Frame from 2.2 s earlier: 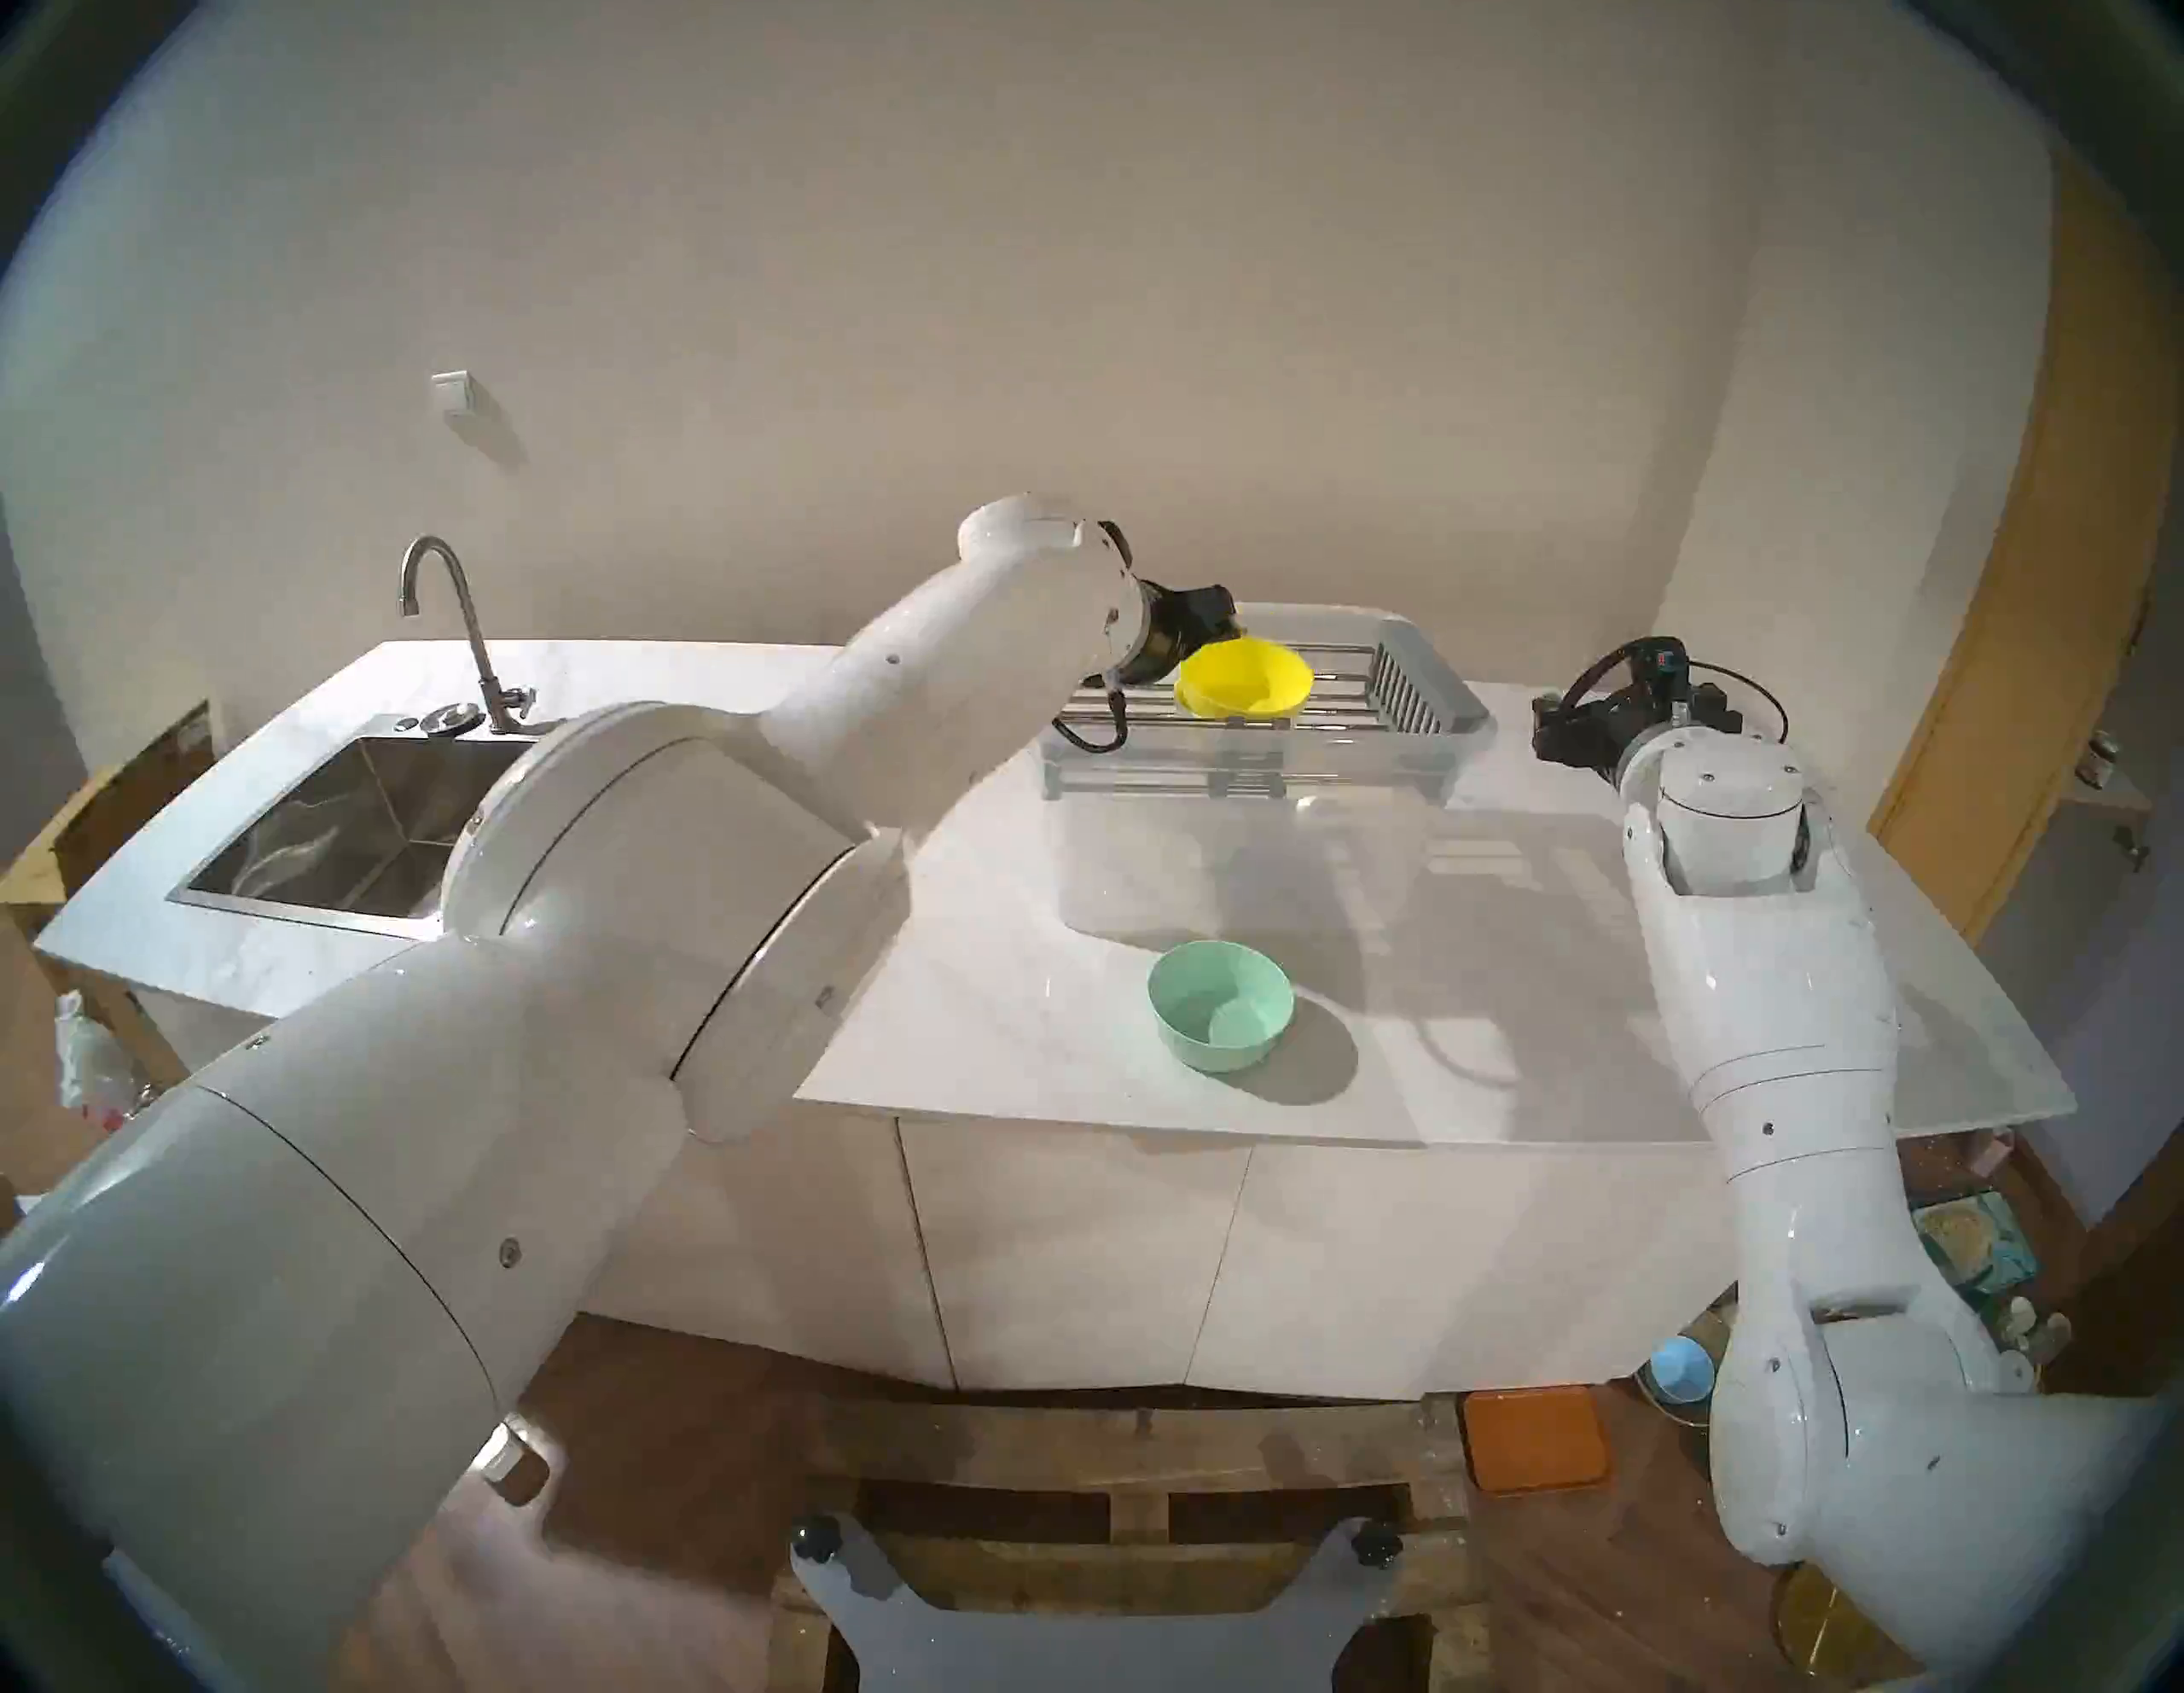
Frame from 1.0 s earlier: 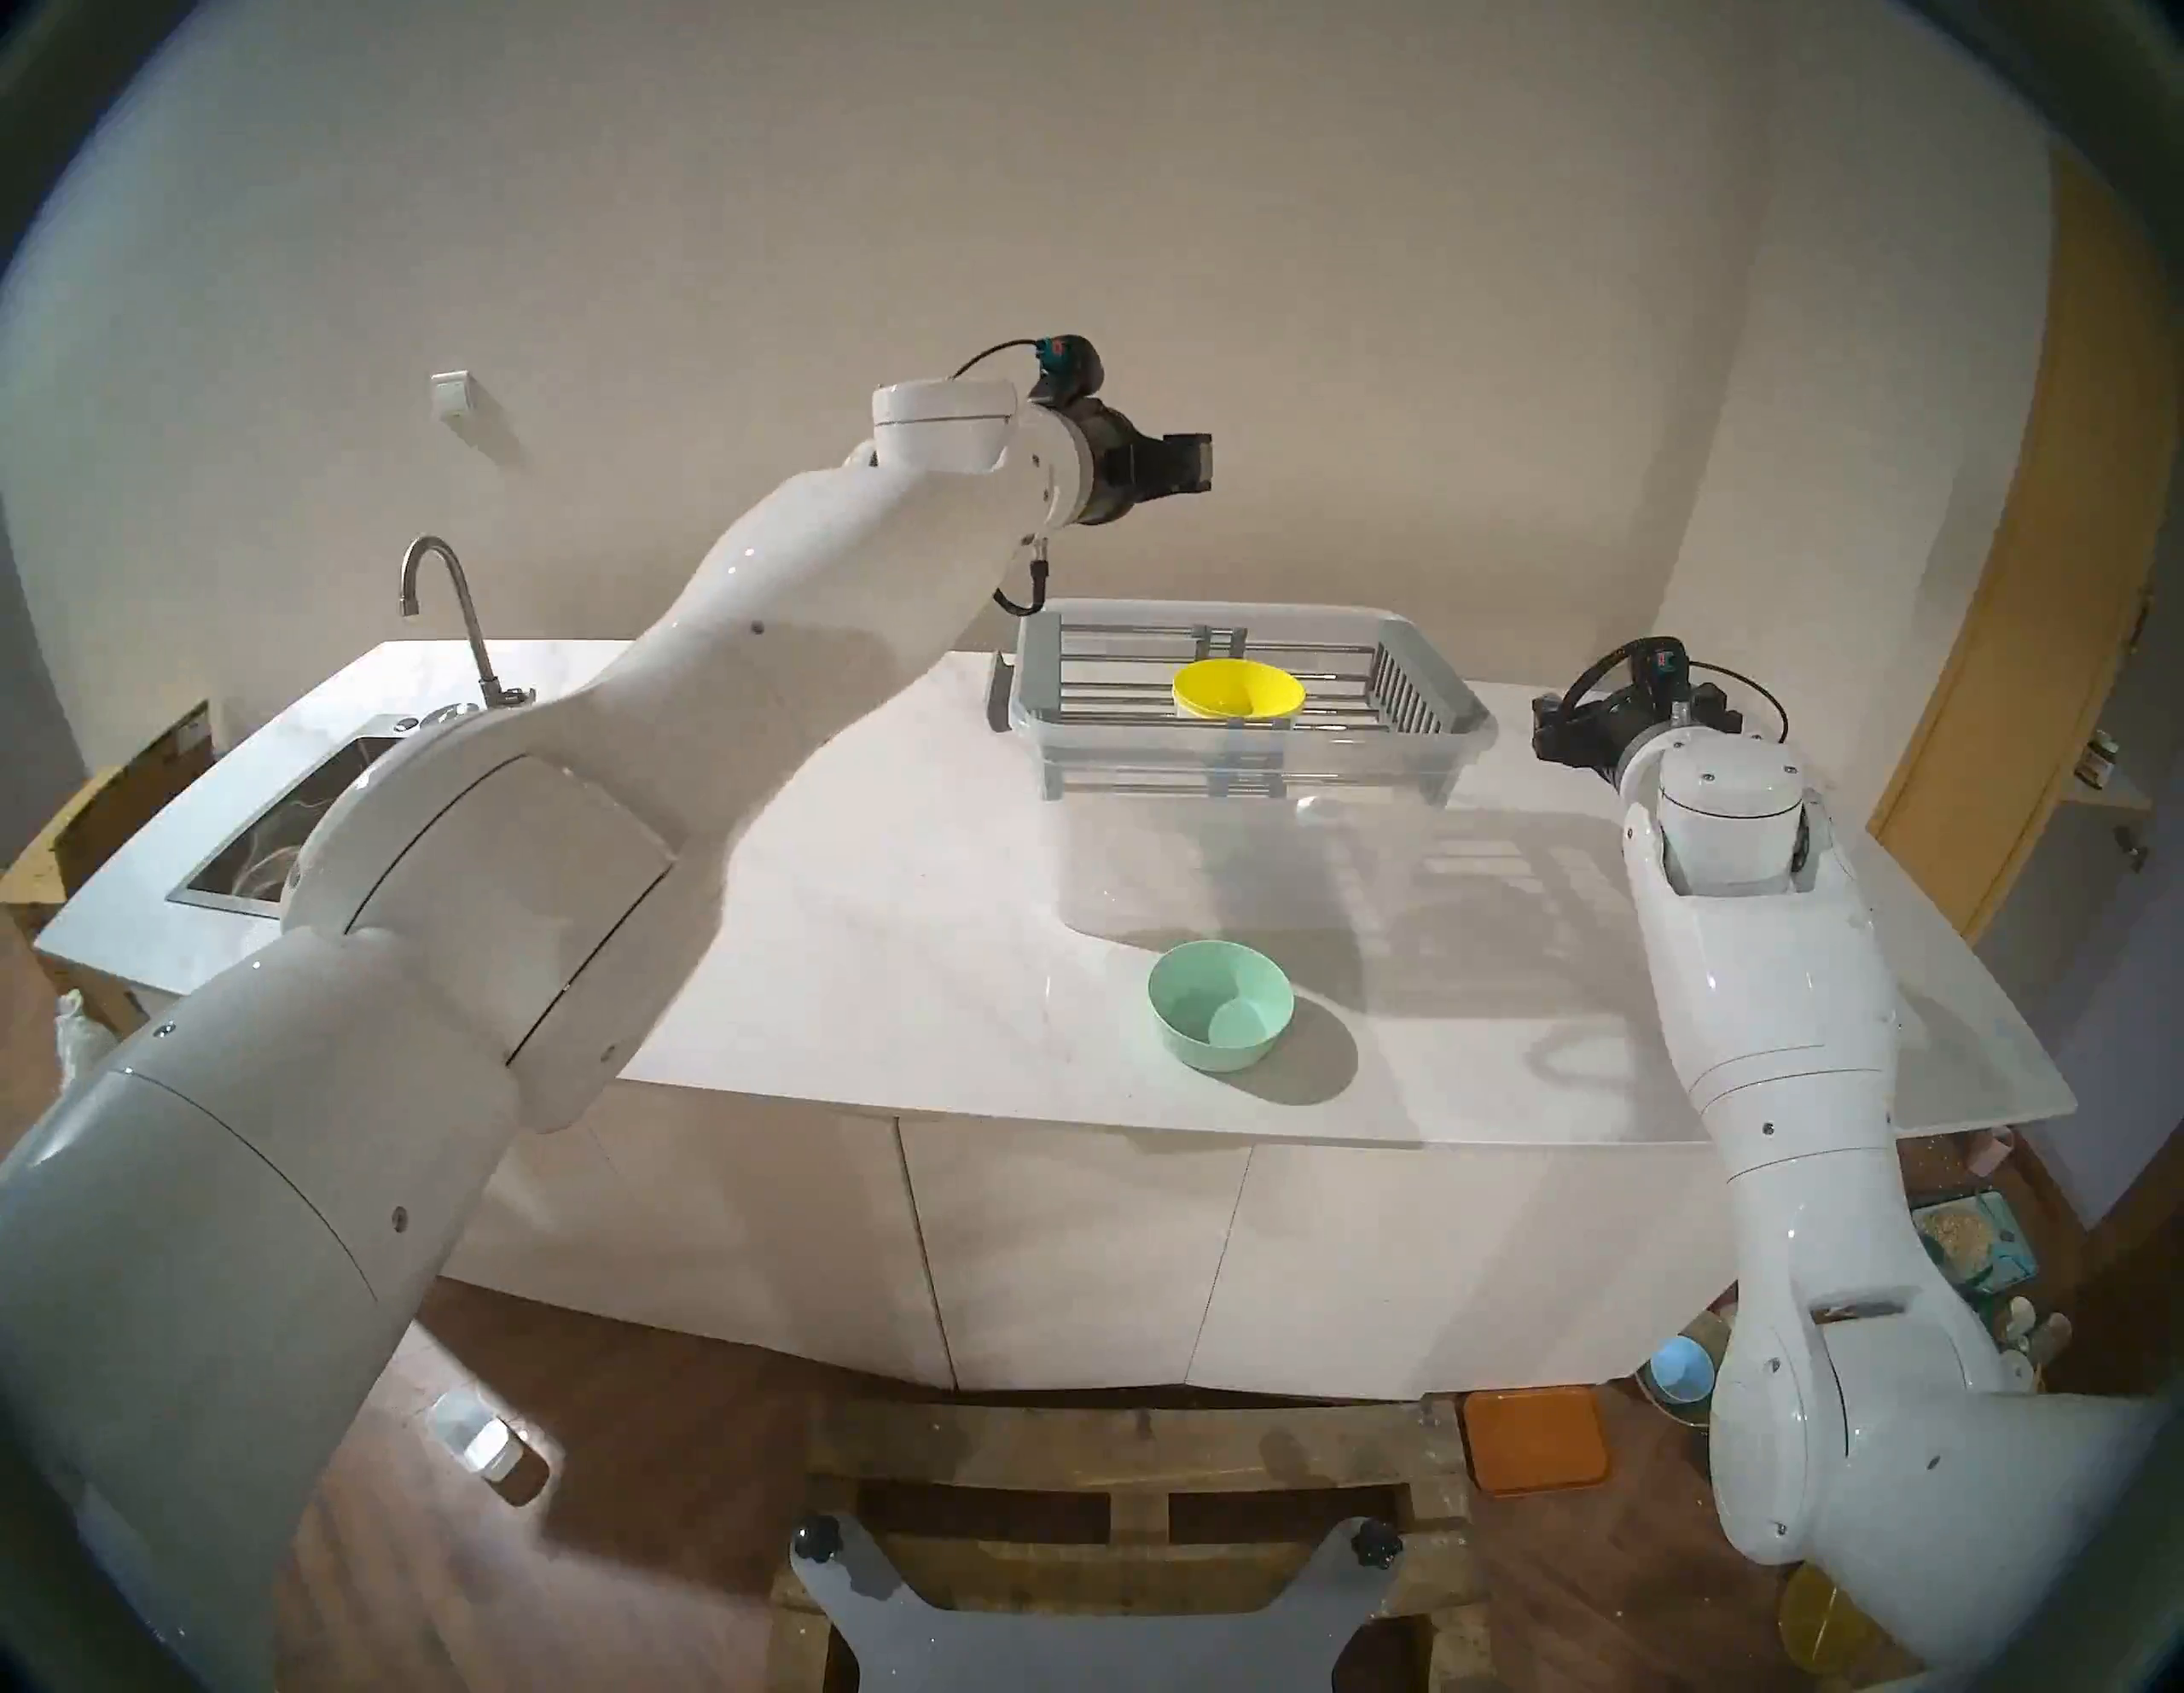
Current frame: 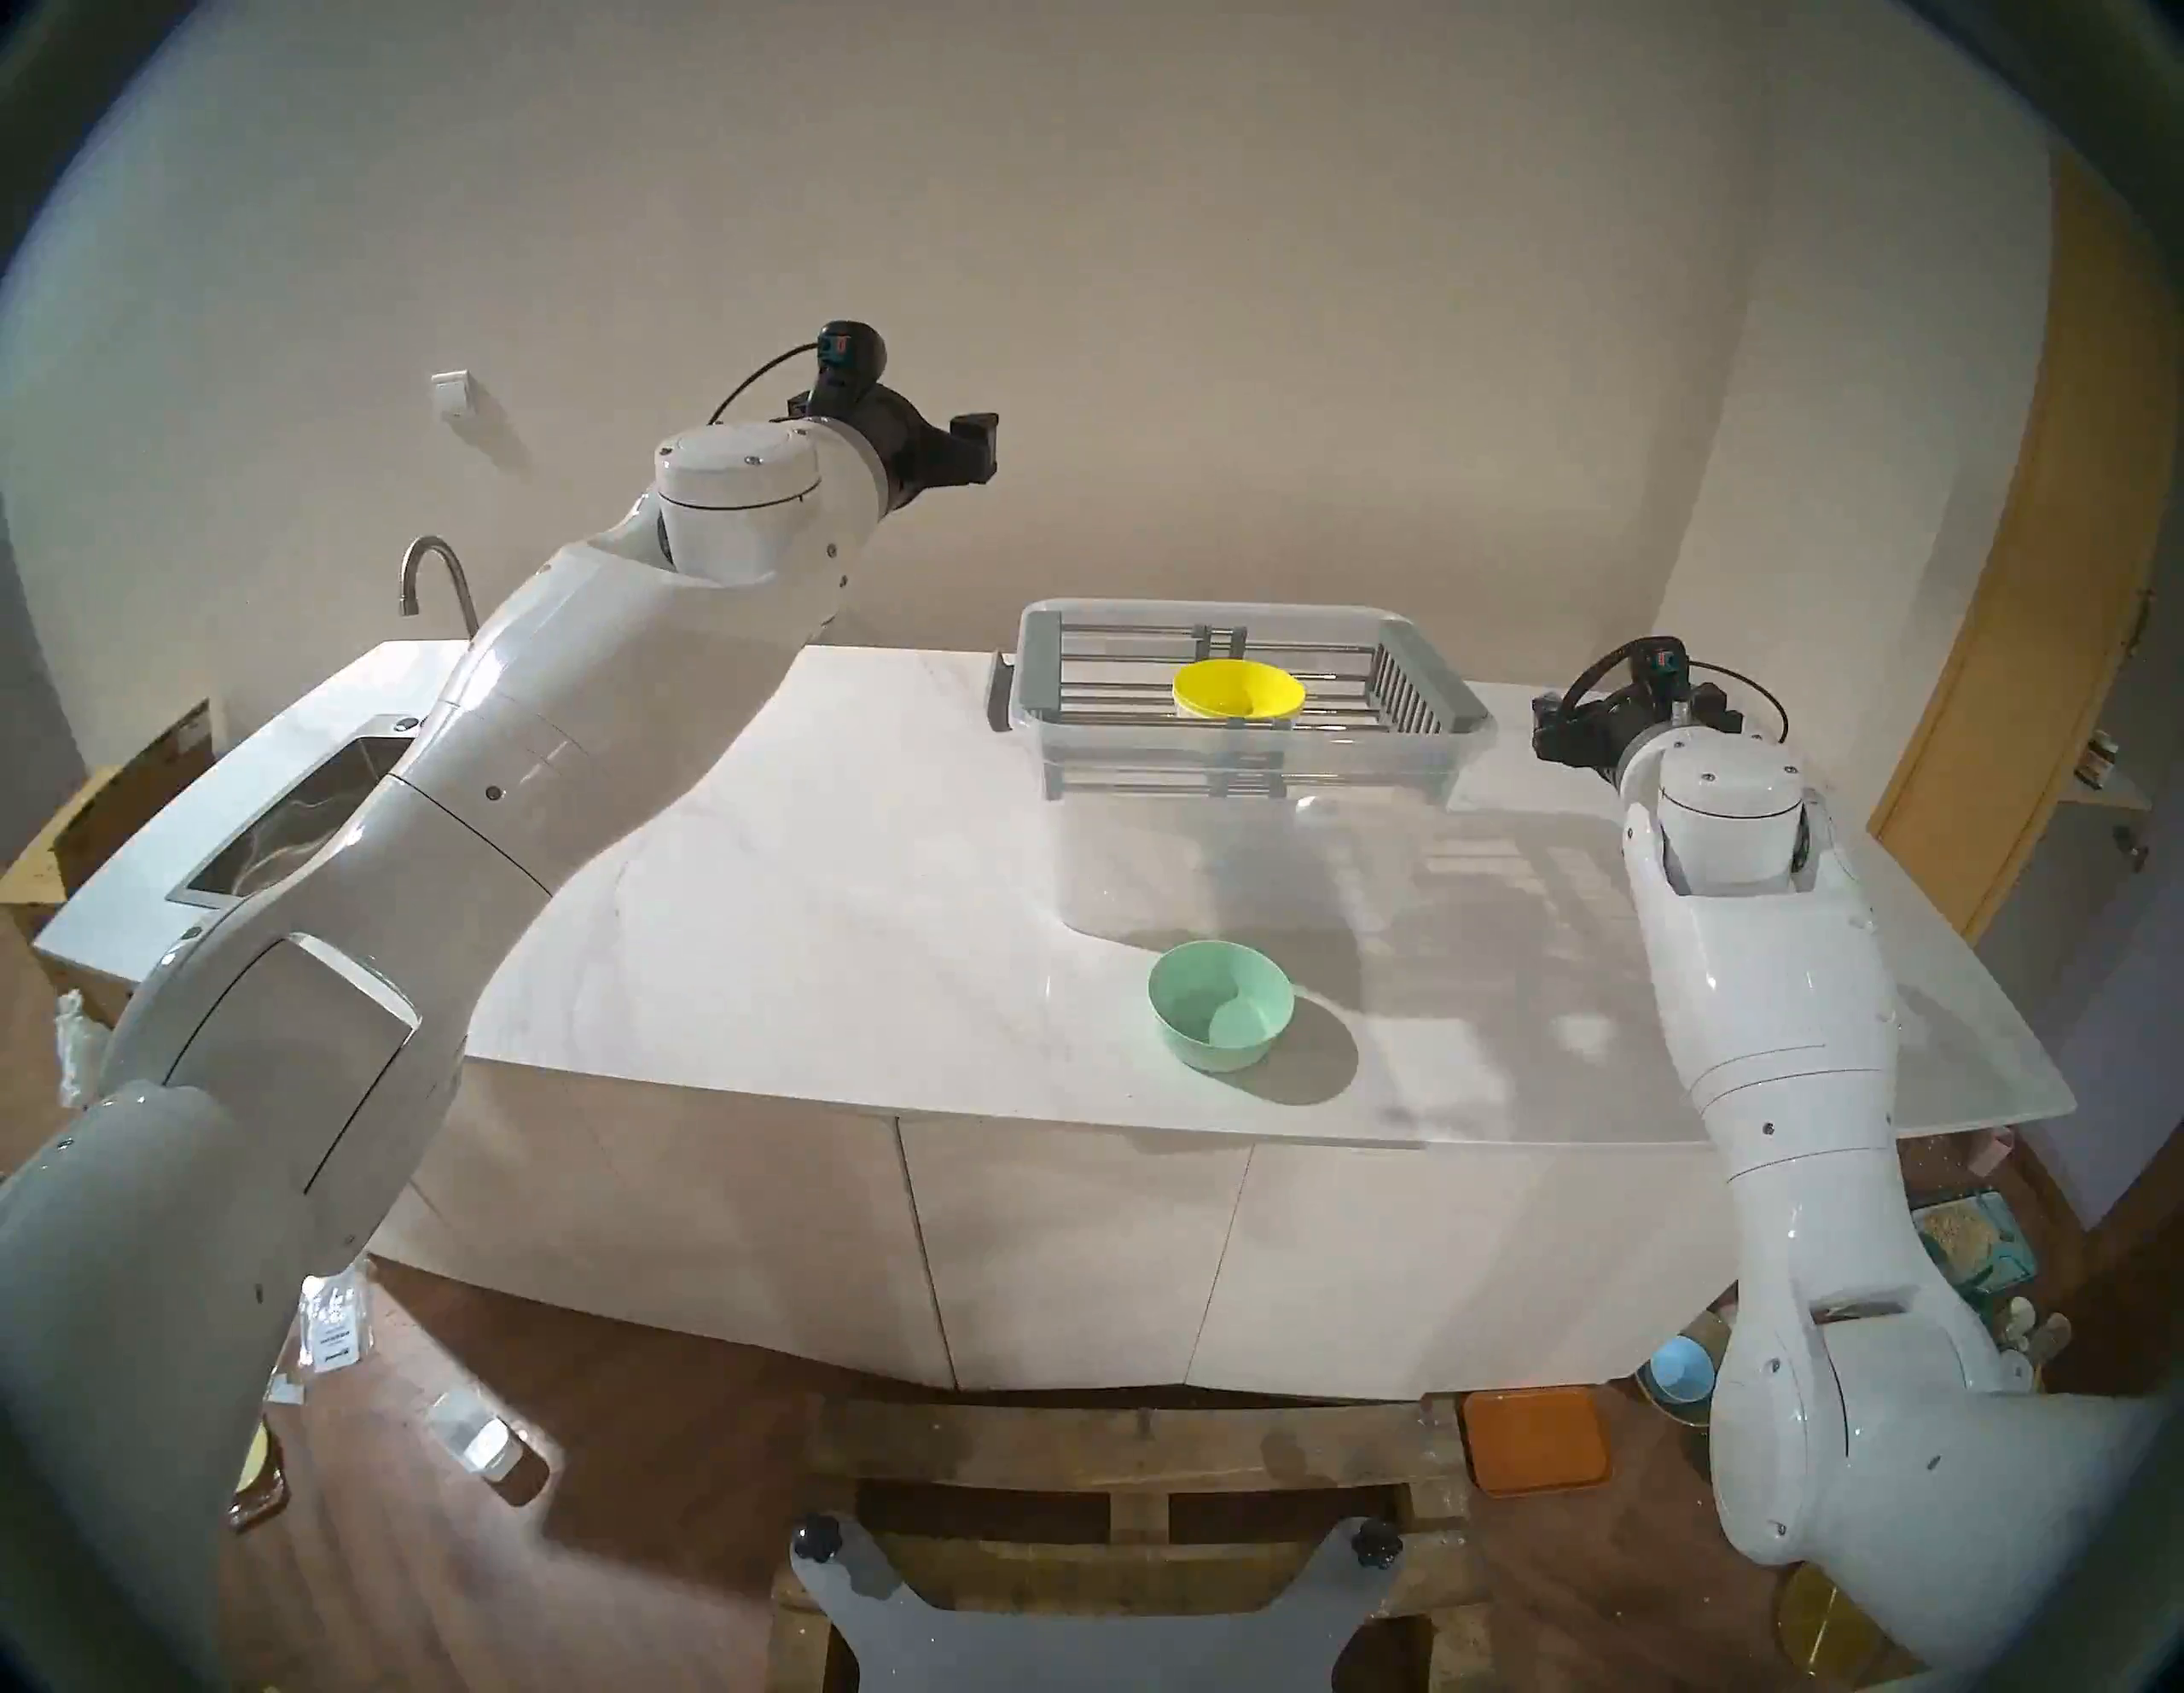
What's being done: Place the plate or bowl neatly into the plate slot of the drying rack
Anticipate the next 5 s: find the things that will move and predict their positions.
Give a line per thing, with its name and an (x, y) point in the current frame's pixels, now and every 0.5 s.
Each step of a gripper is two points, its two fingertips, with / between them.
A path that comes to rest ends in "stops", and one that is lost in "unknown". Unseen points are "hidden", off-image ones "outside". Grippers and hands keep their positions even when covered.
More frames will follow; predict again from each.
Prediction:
robot's left gripper: (874, 389)/(976, 403) (849, 397)/(952, 408) (753, 440)/(858, 446) (665, 465)/(771, 474) (701, 505)/(797, 518) (646, 507)/(744, 513) (673, 556)/(767, 557) (664, 608)/(756, 607) (685, 632)/(776, 632) stops
robot's right gripper: (1649, 692)/(1552, 701) (1649, 692)/(1552, 701) (1649, 692)/(1552, 701) (1649, 692)/(1552, 701) (1649, 692)/(1552, 701) (1649, 692)/(1552, 701) (1649, 692)/(1552, 701) (1649, 692)/(1552, 701) (1649, 692)/(1552, 701) (1655, 689)/(1557, 699) (1757, 664)/(1656, 680)

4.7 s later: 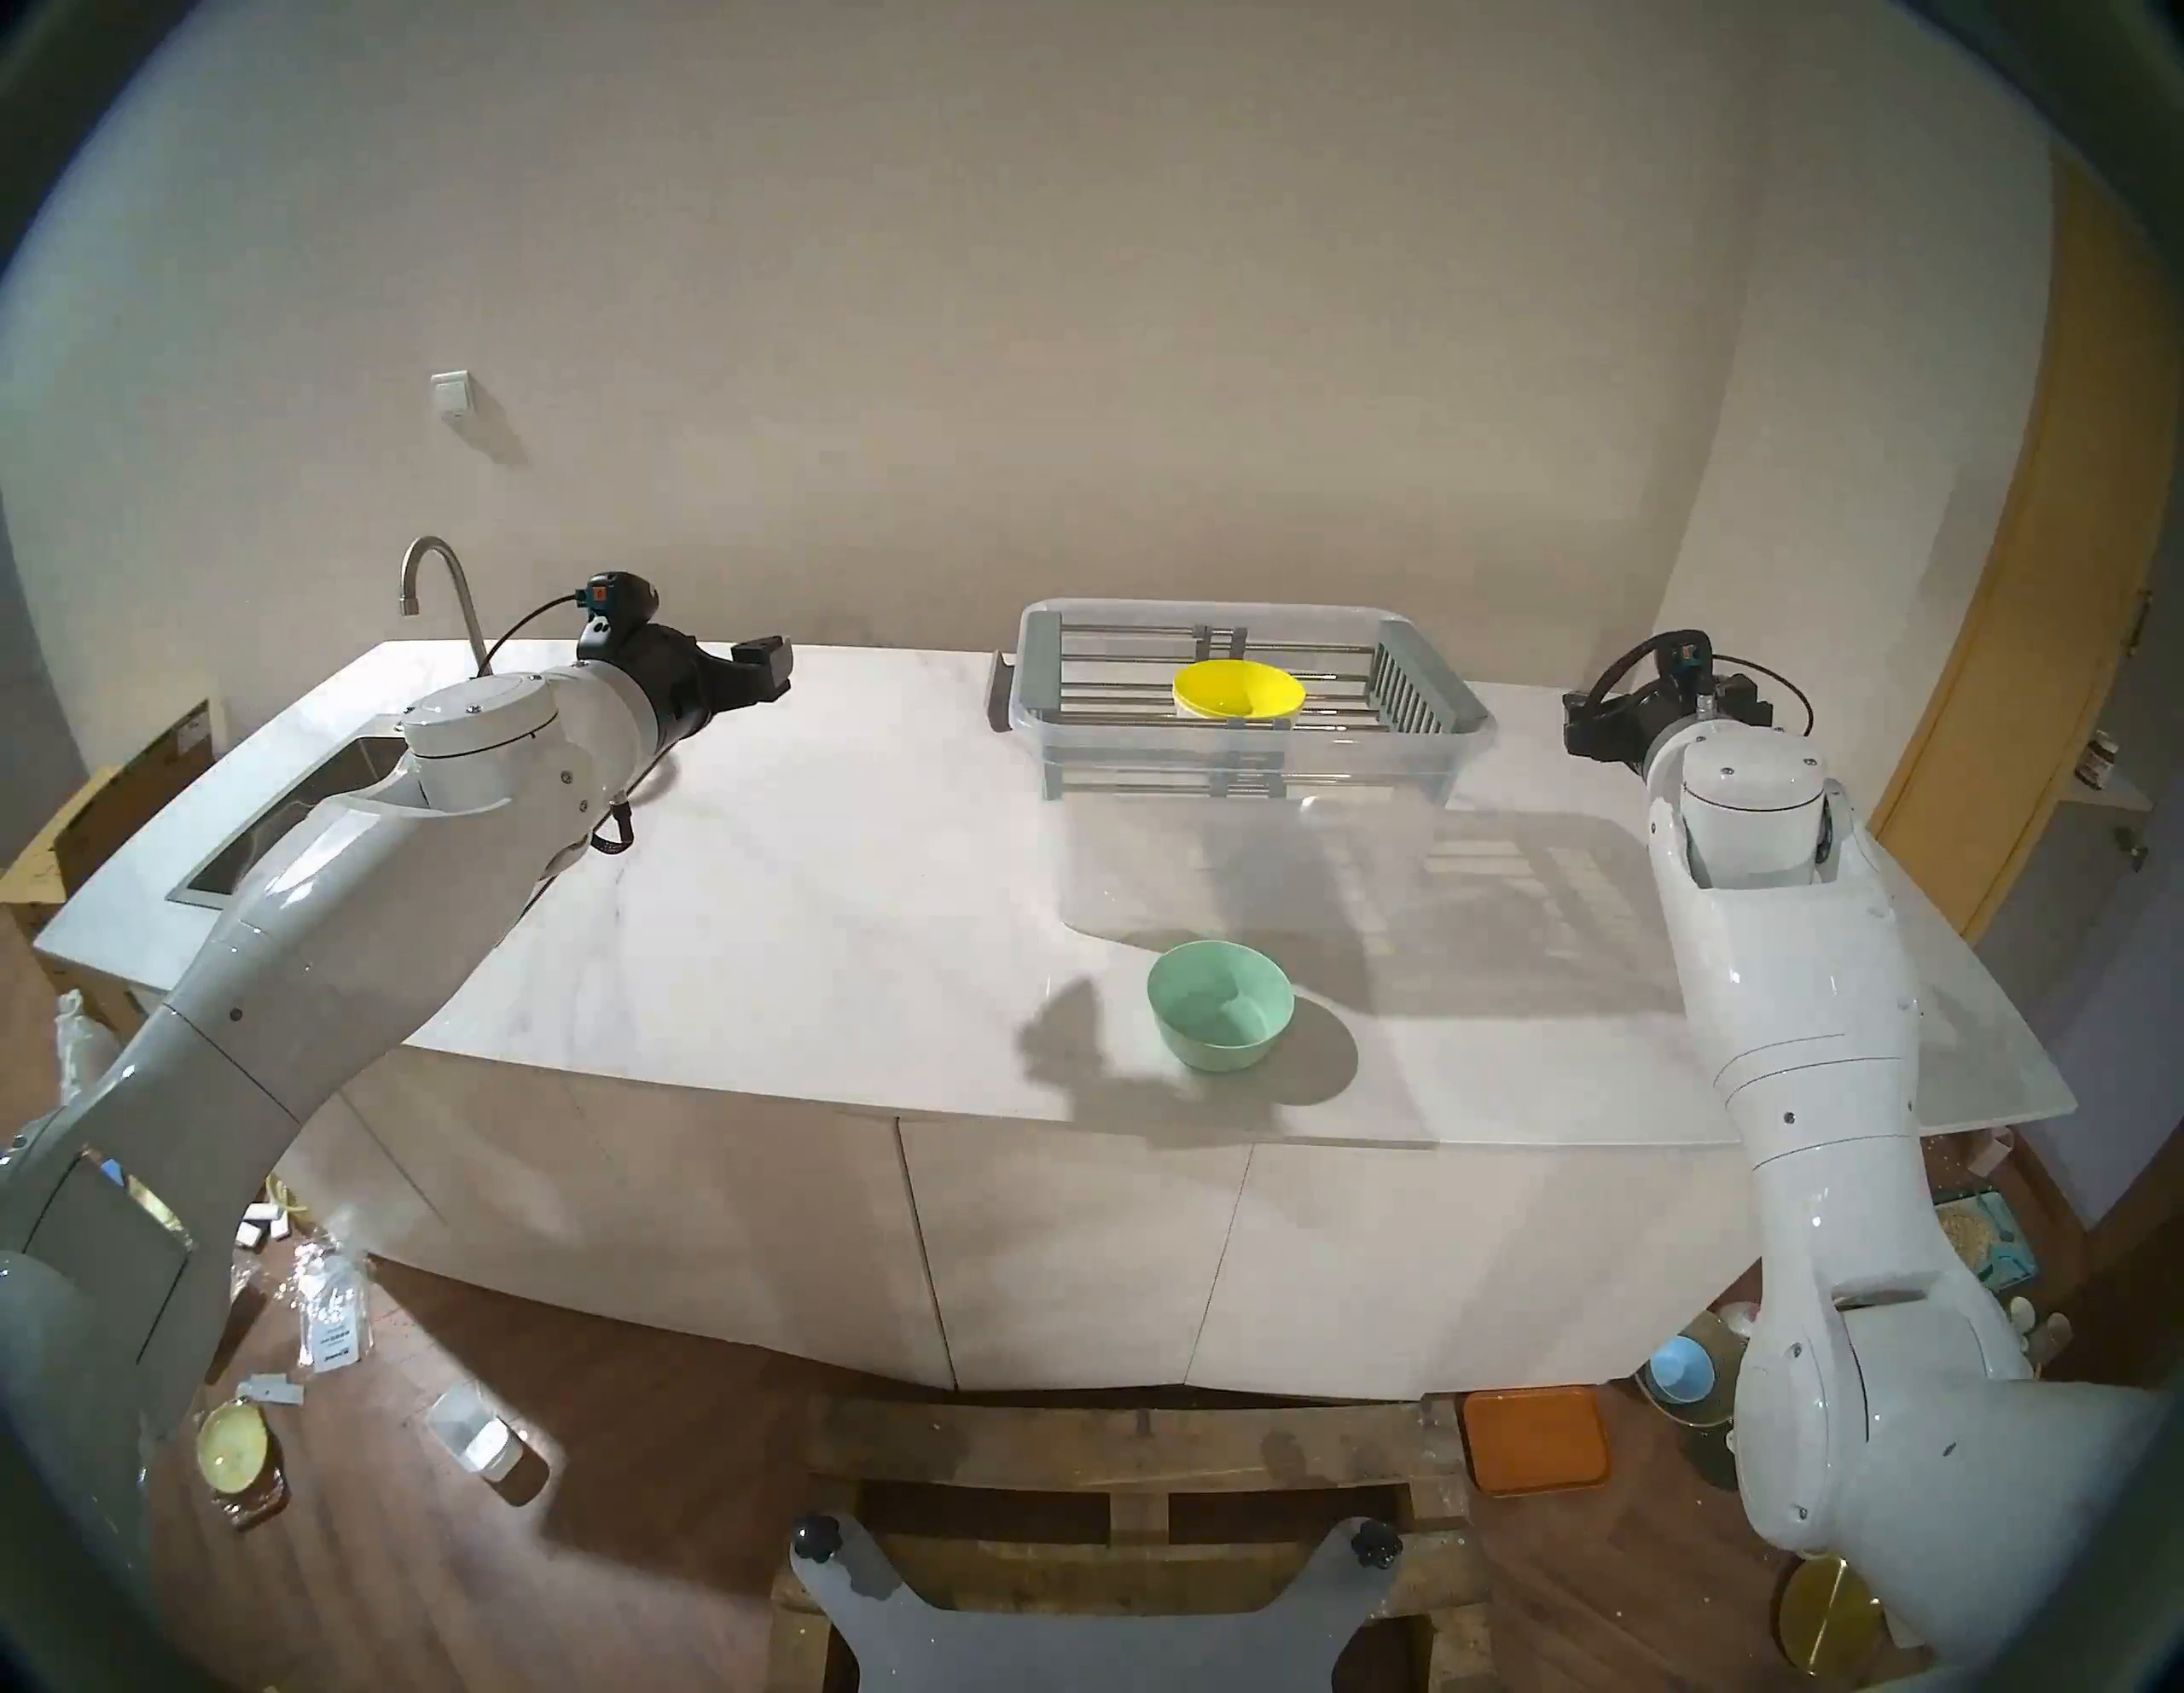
robot's right gripper: (1680, 684)/(1581, 696) (1802, 617)/(1696, 642) (1824, 488)/(1709, 531) (1676, 499)/(1566, 555) (1575, 483)/(1474, 550) (1461, 571)/(1370, 646) (1371, 678)/(1286, 751) (1324, 772)/(1249, 852) (1305, 853)/(1233, 933) (1251, 916)/(1186, 999) (1227, 941)/(1166, 1024)

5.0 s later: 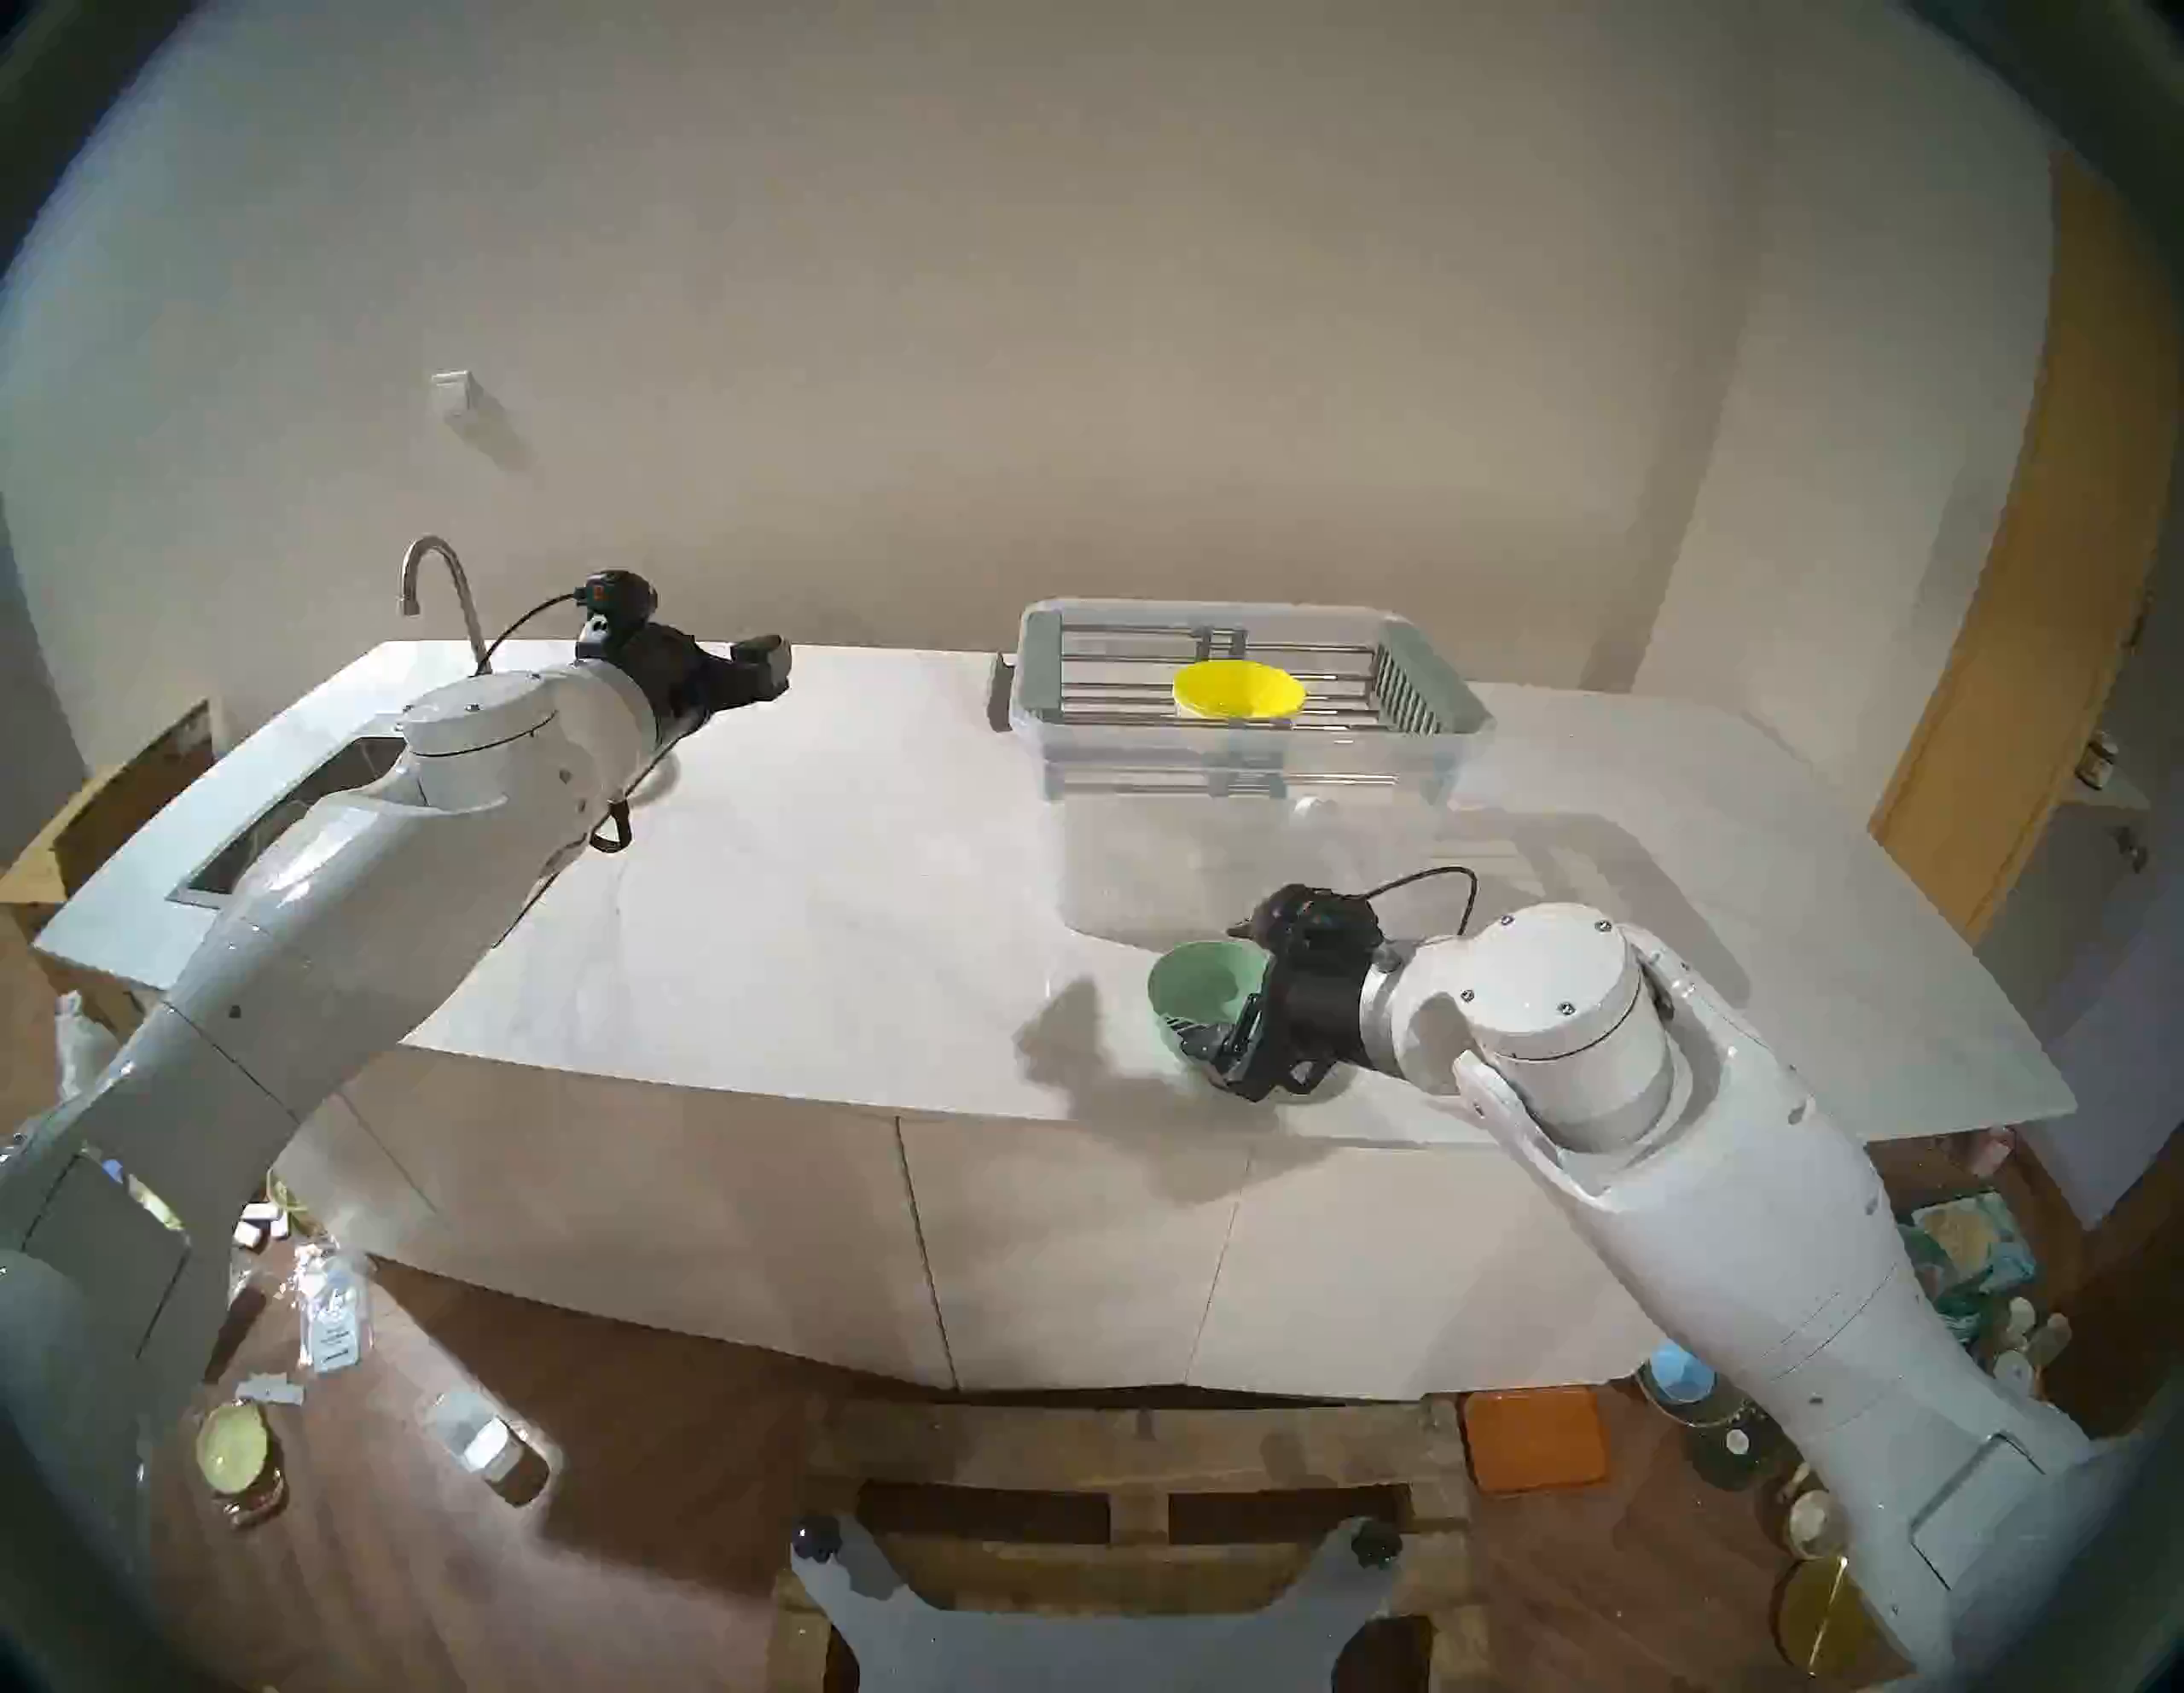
green bowl: (1218, 1003) (1218, 1003) (1218, 1003) (1218, 1003) (1222, 1002) (1241, 993) (1261, 892) (1280, 798) (1297, 750) (1314, 702) (1295, 611)
robot's right gripper: (1226, 943)/(1165, 1026) (1247, 983)/(1189, 1061) (1261, 989)/(1206, 1066) (1266, 995)/(1213, 1071) (1249, 1004)/(1198, 1082) (1213, 1037)/(1195, 1065) (1212, 991)/(1209, 994) (1308, 878)/(1305, 881) (1329, 829)/(1326, 831) (1269, 751)/(1267, 753) (1263, 647)/(1260, 649)

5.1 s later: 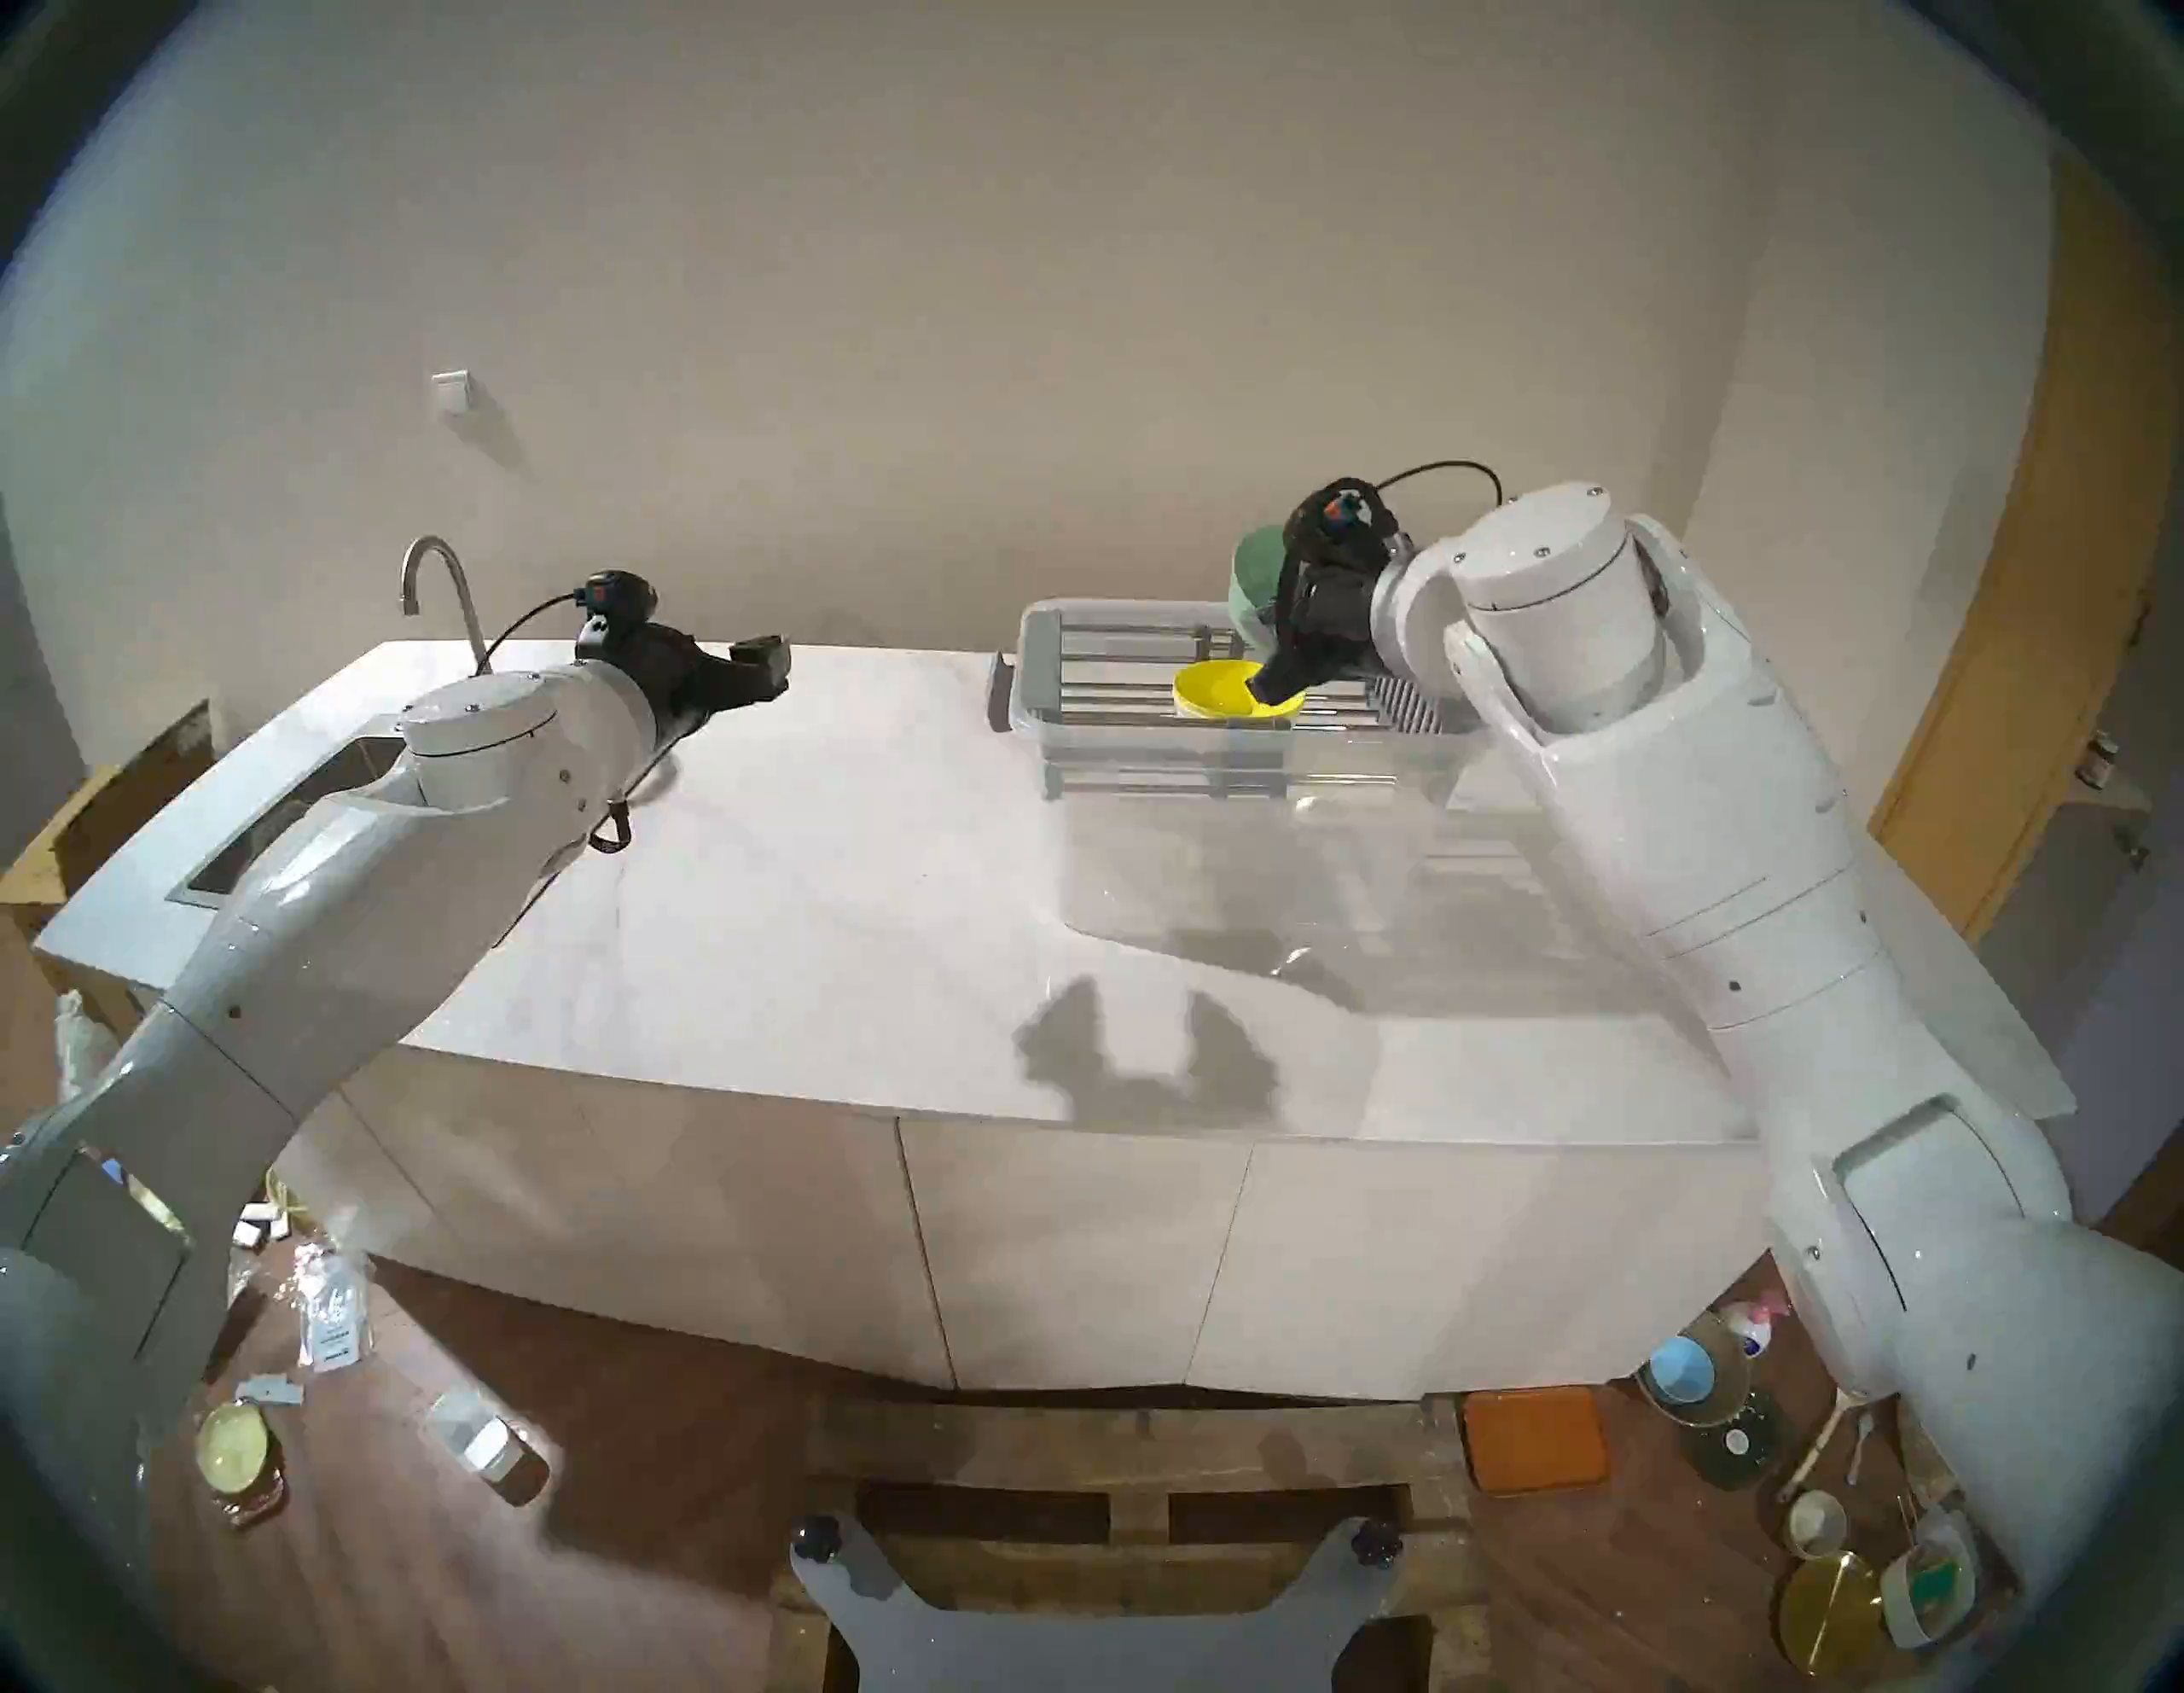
green bowl: (1290, 591) (1246, 625) (1225, 635) (1232, 676) stops
robot's right gripper: (1253, 628)/(1250, 631) (1202, 654)/(1200, 657) (1179, 663)/(1176, 666) (1206, 615)/(1153, 678) (1239, 547)/(1176, 615) (1291, 523)/(1220, 587) (1254, 553)/(1186, 618) (1208, 587)/(1145, 651) (1163, 629)/(1157, 636) (1175, 619)/(1143, 651) (1189, 607)/(1130, 667)

